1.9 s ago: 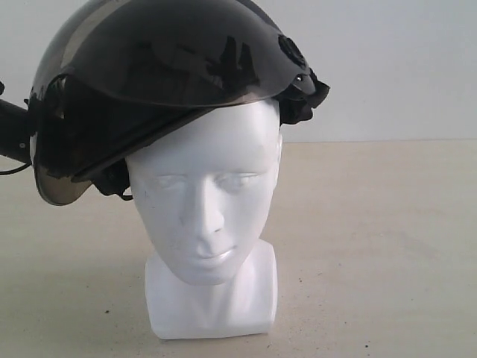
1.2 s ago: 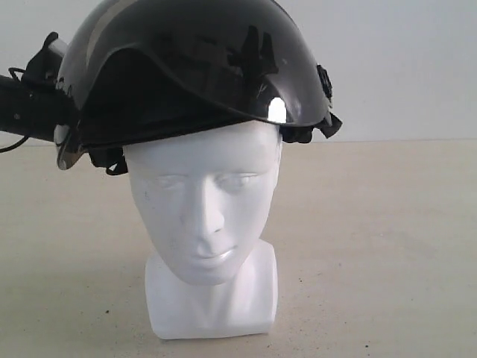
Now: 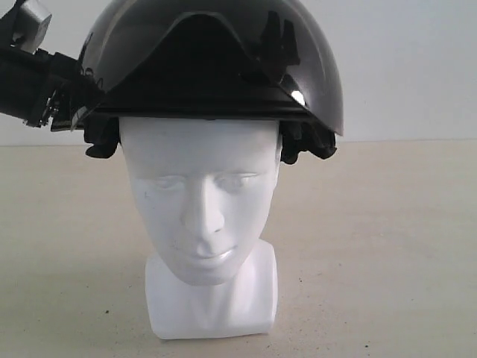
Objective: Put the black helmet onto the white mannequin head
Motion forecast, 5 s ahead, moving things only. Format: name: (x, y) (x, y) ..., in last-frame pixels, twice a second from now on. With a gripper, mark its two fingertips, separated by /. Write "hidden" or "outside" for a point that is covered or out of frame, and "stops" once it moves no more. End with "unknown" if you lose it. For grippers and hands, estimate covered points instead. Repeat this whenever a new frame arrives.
black helmet with tinted visor: (209, 66) (205, 69) (201, 72) (200, 74) (200, 75) (200, 75) (196, 81) (194, 92) (193, 95) stops
robot's left gripper: (138, 126)/(139, 125) (105, 118)/(106, 117) (68, 68)/(69, 66) outside outside (159, 1)/outside (142, 8)/(144, 6) (131, 22)/(133, 20) (153, 23)/(154, 22) (144, 22)/(146, 21) (134, 29)/(136, 28)
robot's right gripper: outside outside outside (347, 0)/(347, 0) (275, 12)/(275, 12) outside outside (255, 5)/(255, 5) (253, 9)/(254, 9) stops

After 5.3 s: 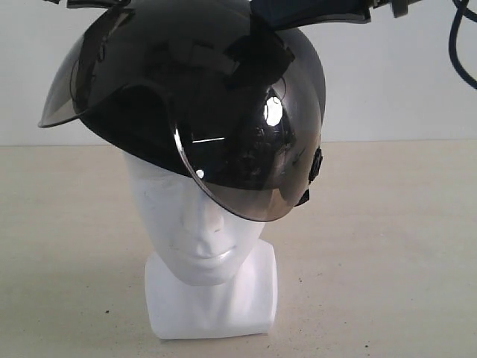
black helmet with tinted visor: (192, 98) (192, 99) (190, 116) (191, 126) stops
robot's left gripper: outside (154, 32)/(156, 31) (146, 30)/(148, 29) (132, 37)/(134, 37) (129, 46)/(131, 46) (146, 8)/(147, 6) (150, 16)/(151, 14) stops
robot's right gripper: (253, 11)/(253, 11) (254, 14)/(255, 14) (218, 27)/(218, 27) (204, 58)/(204, 58) (175, 86)/(175, 86) outside (152, 37)/(152, 37) (153, 53)/(153, 53) (150, 34)/(151, 34) (151, 49)/(152, 49) (144, 65)/(144, 65)

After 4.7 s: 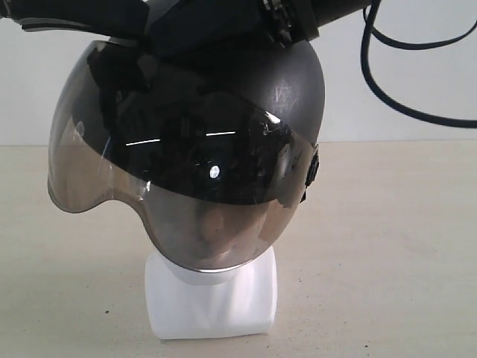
black helmet with tinted visor: (190, 128) (190, 130) (189, 132) (192, 134) (192, 134) (191, 133) (195, 129) (201, 126) (207, 126) (210, 126) (205, 127)
robot's left gripper: (149, 17)/(150, 15) (149, 19)/(150, 17) (149, 20)/(150, 18) (141, 16)/(142, 14) outside (98, 63)/(100, 62) (113, 87)/(115, 87) (97, 83)/(99, 82) (98, 89)/(99, 88) (97, 105)/(98, 105) (75, 104)/(76, 103)
robot's right gripper: (152, 50)/(152, 50) (143, 68)/(143, 68) (139, 82)/(139, 82) (167, 60)/(167, 60) (375, 127)/(375, 127) (324, 123)/(324, 123) (321, 59)/(321, 59) (311, 54)/(311, 54) (295, 21)/(295, 21) (237, 5)/(237, 6) outside

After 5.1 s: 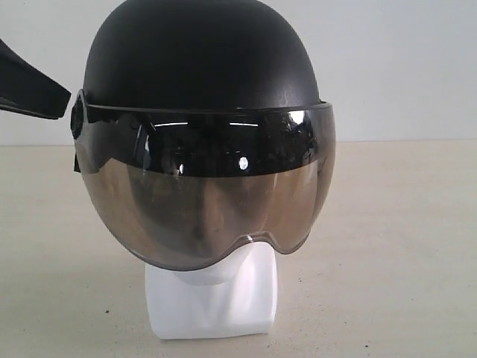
black helmet with tinted visor: (203, 127) (203, 127) (203, 127) (203, 127) (200, 128) (196, 135) (196, 139) (197, 139) (198, 139) (204, 137) (196, 140)
robot's left gripper: (67, 101)/(68, 100) (51, 106)/(52, 104) (113, 147)/(113, 145) (155, 153)/(156, 151) (166, 116)/(167, 114) (173, 102)/(173, 100) (171, 65)/(171, 63) (168, 63)/(168, 61) (124, 52)/(125, 49) (113, 73)/(114, 71) (123, 84)/(124, 82)
robot's right gripper: outside (394, 43)/(395, 43) (310, 137)/(310, 137) (265, 128)/(265, 128) (266, 103)/(266, 103) (269, 86)/(269, 86) (272, 68)/(272, 69) (275, 87)/(275, 87) (322, 61)/(323, 61) (328, 65)/(328, 65) (294, 82)/(294, 82)

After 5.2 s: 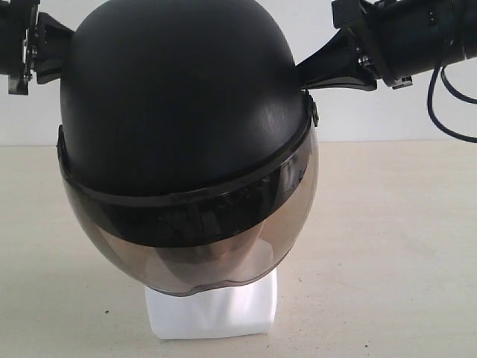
robot's left gripper: (121, 56)/(121, 53) (125, 37)/(125, 34) (95, 2)/outside outside outside outside outside outside (78, 86)/(77, 84) outside outside
robot's right gripper: (288, 83)/(288, 83) (285, 80)/(286, 80) (300, 73)/(300, 73) (302, 112)/(302, 112) (283, 119)/(284, 119) (257, 108)/(257, 108) (344, 80)/(344, 80) (438, 101)/(438, 101) (430, 107)/(431, 107) stops

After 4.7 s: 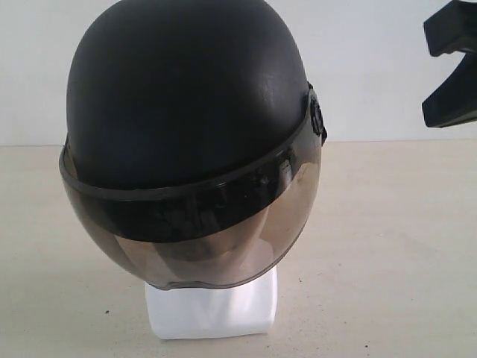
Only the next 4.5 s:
robot's right gripper: (429, 107)/(430, 107) (429, 107)/(430, 107) (429, 106)/(429, 106) (429, 105)/(429, 105) outside outside outside outside outside outside

